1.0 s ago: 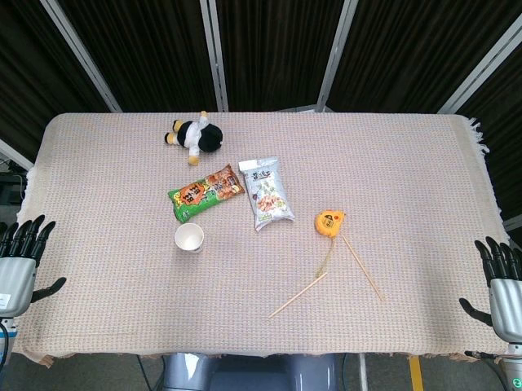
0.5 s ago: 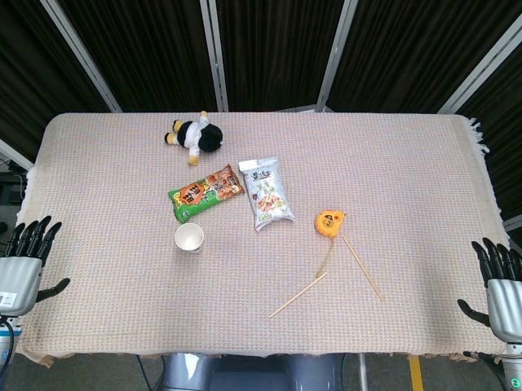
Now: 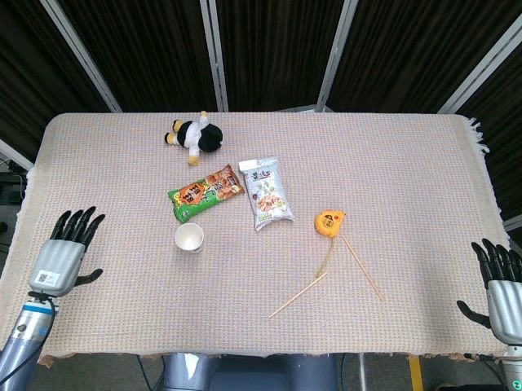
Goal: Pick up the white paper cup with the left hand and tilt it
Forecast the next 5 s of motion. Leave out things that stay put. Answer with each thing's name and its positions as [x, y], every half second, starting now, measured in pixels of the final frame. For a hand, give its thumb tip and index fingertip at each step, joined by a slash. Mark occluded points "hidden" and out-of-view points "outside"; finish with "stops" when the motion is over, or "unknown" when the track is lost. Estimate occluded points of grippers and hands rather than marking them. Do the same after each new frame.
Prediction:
white paper cup: [189, 238] [189, 238] [189, 238] [192, 240] [195, 244] [184, 241] [182, 240] [183, 241] [189, 244] [200, 249] [193, 252]
left robot hand: [101, 270]/[104, 216] [148, 260]/[160, 214] [182, 260]/[193, 219] [192, 252]/[198, 223] [196, 252]/[199, 229] [181, 254]/[185, 221] [180, 257]/[189, 223] [188, 257]/[198, 227] [196, 256]/[201, 231] [206, 260]/[206, 237] [194, 263]/[193, 231]

